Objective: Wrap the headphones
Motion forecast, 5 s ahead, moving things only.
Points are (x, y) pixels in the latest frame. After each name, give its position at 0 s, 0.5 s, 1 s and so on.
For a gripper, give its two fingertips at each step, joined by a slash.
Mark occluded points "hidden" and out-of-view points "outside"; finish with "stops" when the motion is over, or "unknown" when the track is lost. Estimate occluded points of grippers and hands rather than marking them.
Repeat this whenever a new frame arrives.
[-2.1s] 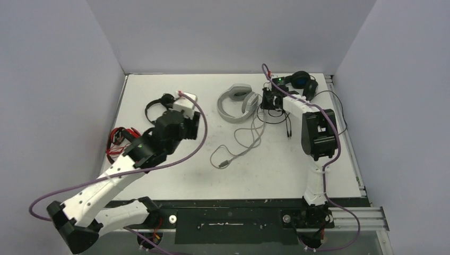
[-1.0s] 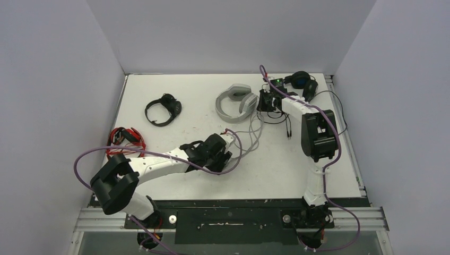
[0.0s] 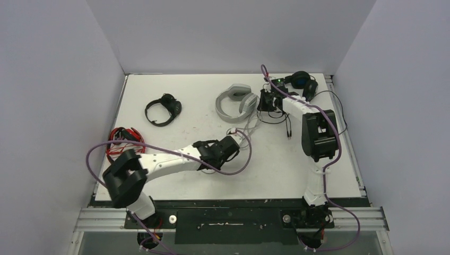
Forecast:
white headphones with grey cable: (237, 103) (237, 103) (238, 103) (239, 103) (238, 103) (238, 103) (238, 103) (238, 103) (238, 107) (238, 111) (245, 113)
robot's left gripper: (214, 159)/(216, 160) (162, 117)/(165, 118) (90, 112)/(92, 111) (65, 92)/(68, 90) (180, 111)/(182, 112) (169, 106)/(171, 107) (162, 102)/(164, 103) (152, 97)/(154, 97) (141, 99)/(143, 98) (150, 103)/(152, 104) (125, 103)/(128, 103)
robot's right gripper: (258, 110)/(260, 110) (261, 110)/(263, 110) (267, 112)/(268, 112) (263, 115)/(272, 117) (255, 118)/(265, 118) (250, 131)/(261, 129) (259, 134)/(270, 133) (244, 156)/(245, 155) (231, 168)/(239, 162) (235, 148)/(246, 146) (241, 137)/(243, 137)

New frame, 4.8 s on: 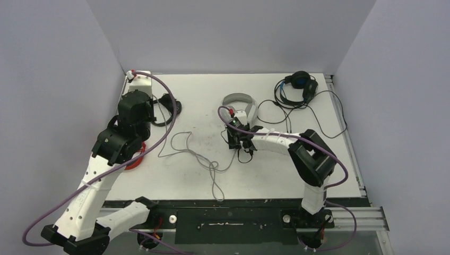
white headphones with grey cable: (239, 111) (256, 118) (251, 116) stops
robot's left gripper: (141, 103)/(143, 103) (83, 109)/(85, 108) (127, 97)/(129, 97) (163, 128)/(166, 128) (161, 128)/(163, 129) (157, 127)/(159, 127) (153, 125)/(156, 125) (118, 123)/(126, 121) (155, 117)/(174, 119) (221, 140)/(227, 157) (235, 138)/(237, 148)
robot's right gripper: (234, 144)/(243, 142) (283, 128)/(287, 129) (262, 132)/(276, 131) (255, 145)/(266, 143) (247, 150)/(255, 144) (247, 149)/(250, 147) (243, 148)/(247, 144) (249, 139)/(250, 139) (249, 138)/(250, 137) (244, 142)/(245, 142) (244, 143)/(245, 143)

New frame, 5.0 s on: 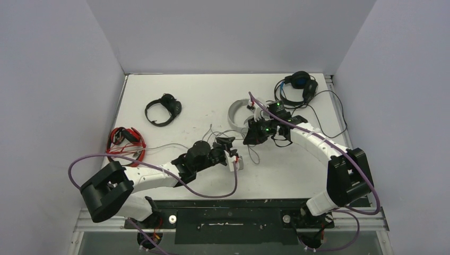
robot's left gripper: (235, 138)/(237, 148) (237, 141)/(238, 150) (238, 136)/(239, 146) (238, 136)/(239, 137) (199, 122)/(200, 123) (125, 100)/(127, 100) (102, 90)/(104, 90) (67, 114)/(68, 112) (55, 118)/(56, 116) (76, 94)/(77, 93) (100, 106)/(117, 99)
robot's right gripper: (244, 143)/(245, 142) (244, 143)/(245, 142) (243, 143)/(244, 143) (244, 143)/(245, 143) (270, 132)/(271, 132) (275, 133)/(276, 133) (275, 133)/(277, 133) (287, 132)/(288, 132) (296, 136)/(297, 137) (285, 135)/(286, 136) (278, 135)/(279, 135)

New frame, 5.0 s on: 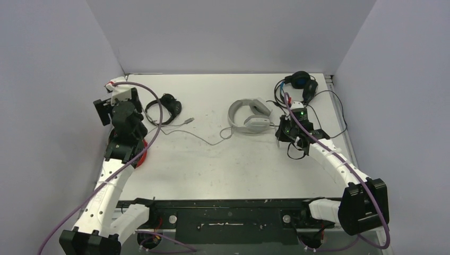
white headphones with grey cable: (250, 116) (250, 116) (250, 116) (250, 116) (250, 116) (250, 116) (250, 116) (250, 116) (250, 116) (237, 100) (228, 88)
robot's left gripper: (103, 106)/(124, 99) (183, 127)/(202, 140) (218, 137)/(231, 145) (226, 139)/(228, 140) (140, 112)/(142, 111) (130, 102)/(158, 103) (190, 108)/(211, 109) (216, 112)/(235, 114) (226, 116)/(234, 118) (207, 107)/(209, 107) (193, 88)/(195, 88)
robot's right gripper: (277, 135)/(278, 135) (271, 127)/(273, 127) (270, 128)/(271, 128) (272, 126)/(274, 126) (290, 122)/(292, 122) (275, 130)/(287, 131) (272, 123)/(289, 125) (273, 122)/(290, 124) (273, 121)/(290, 124) (273, 125)/(289, 127) (250, 131)/(265, 125)

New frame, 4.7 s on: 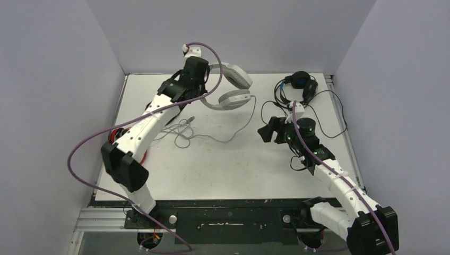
white headphones with grey cable: (227, 87) (229, 90) (228, 85) (228, 79) (229, 77) (227, 87) (216, 105) (207, 109) (201, 106) (198, 100) (210, 113)
robot's left gripper: (196, 87)/(199, 87) (198, 92)/(201, 91) (203, 90)/(205, 89) (204, 82)/(206, 81) (205, 81)/(207, 81) (206, 83)/(208, 83) (195, 99)/(197, 100) (179, 107)/(182, 108) (175, 98)/(177, 98) (165, 93)/(167, 94) (182, 96)/(185, 97)
robot's right gripper: (259, 130)/(275, 128) (244, 129)/(258, 121) (233, 119)/(244, 110) (228, 134)/(239, 119) (212, 124)/(223, 107) (227, 116)/(228, 115) (259, 99)/(260, 98) (240, 96)/(242, 94) (243, 105)/(244, 103) (244, 105)/(246, 103) (246, 100)/(247, 98)

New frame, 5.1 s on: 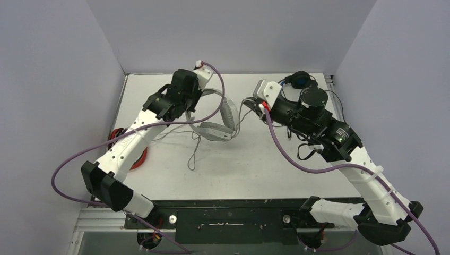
white headphones with grey cable: (214, 117) (218, 133) (211, 119) (208, 121) (215, 129) (232, 132) (241, 102) (235, 81) (229, 64) (229, 65) (216, 61)
robot's left gripper: (190, 98)/(192, 100) (208, 109)/(209, 111) (189, 92)/(190, 94) (187, 93)/(188, 95) (199, 102)/(200, 104) (214, 105)/(216, 107) (222, 93)/(223, 93) (221, 83)/(222, 81) (217, 81)/(218, 80) (219, 87)/(220, 85) (204, 84)/(205, 82)
robot's right gripper: (244, 101)/(245, 99) (239, 108)/(239, 106) (245, 124)/(246, 122) (258, 113)/(260, 112) (268, 94)/(270, 93) (264, 87)/(265, 85) (242, 93)/(245, 90) (217, 106)/(220, 102) (214, 105)/(215, 104) (201, 121)/(202, 120) (196, 138)/(197, 137)

